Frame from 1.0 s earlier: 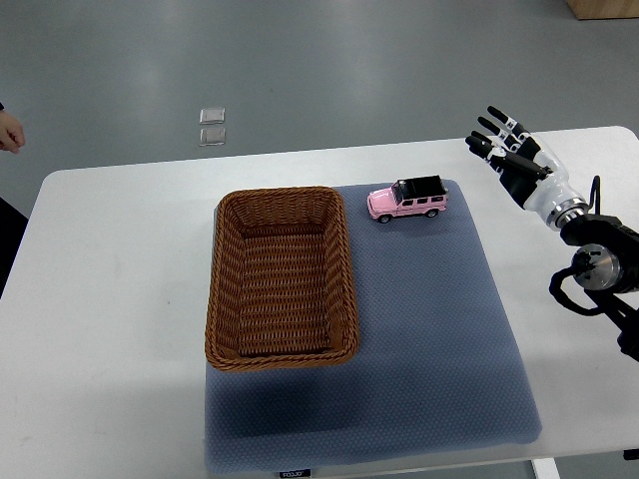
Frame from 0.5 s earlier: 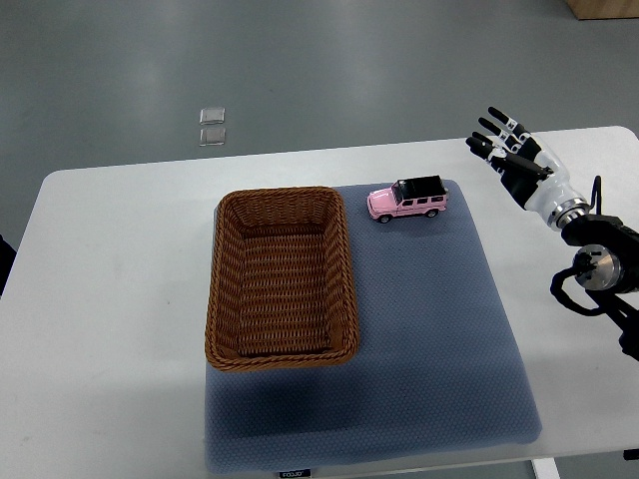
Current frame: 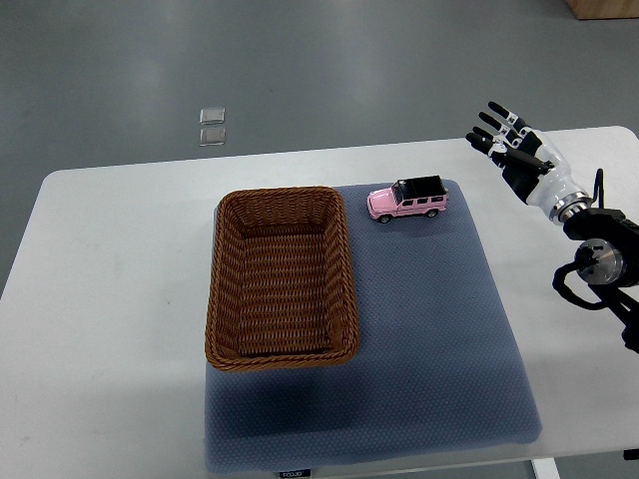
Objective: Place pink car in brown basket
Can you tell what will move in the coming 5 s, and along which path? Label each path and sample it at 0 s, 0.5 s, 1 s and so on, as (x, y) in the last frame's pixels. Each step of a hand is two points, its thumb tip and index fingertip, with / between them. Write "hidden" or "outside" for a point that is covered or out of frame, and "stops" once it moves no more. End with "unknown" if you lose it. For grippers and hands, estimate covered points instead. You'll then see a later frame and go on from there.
pink toy car: (407, 200) (407, 200) (407, 200) (407, 200) (407, 200) (407, 200) (407, 200) (407, 200) (398, 184) (360, 172) (294, 204)
right robot hand, white and black: (472, 143)/(489, 104) (470, 136)/(489, 96) (447, 136)/(466, 91) (407, 168)/(405, 102) (427, 180)/(392, 121) (427, 211)/(385, 160) (434, 214)/(398, 173) (434, 214)/(403, 180) (424, 199)/(397, 163) (393, 186)/(360, 146) (332, 214)/(293, 176)

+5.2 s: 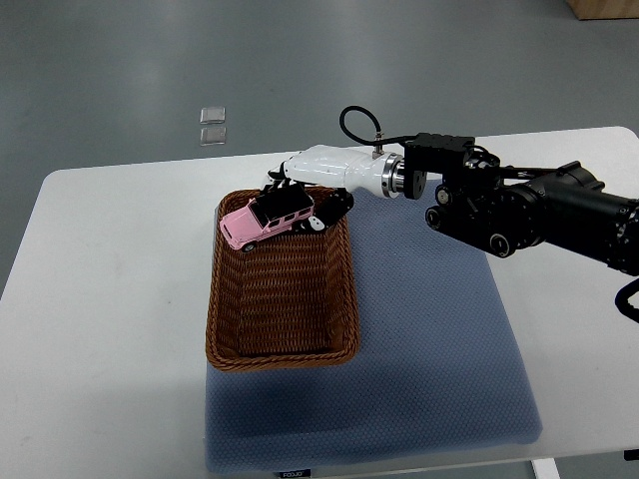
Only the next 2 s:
pink toy car: (268, 218) (277, 250) stops
right robot hand, white and black: (308, 226)/(266, 189) (315, 221)/(268, 177) (322, 161)/(304, 88) (401, 145)/(412, 101) (448, 135)/(478, 110)

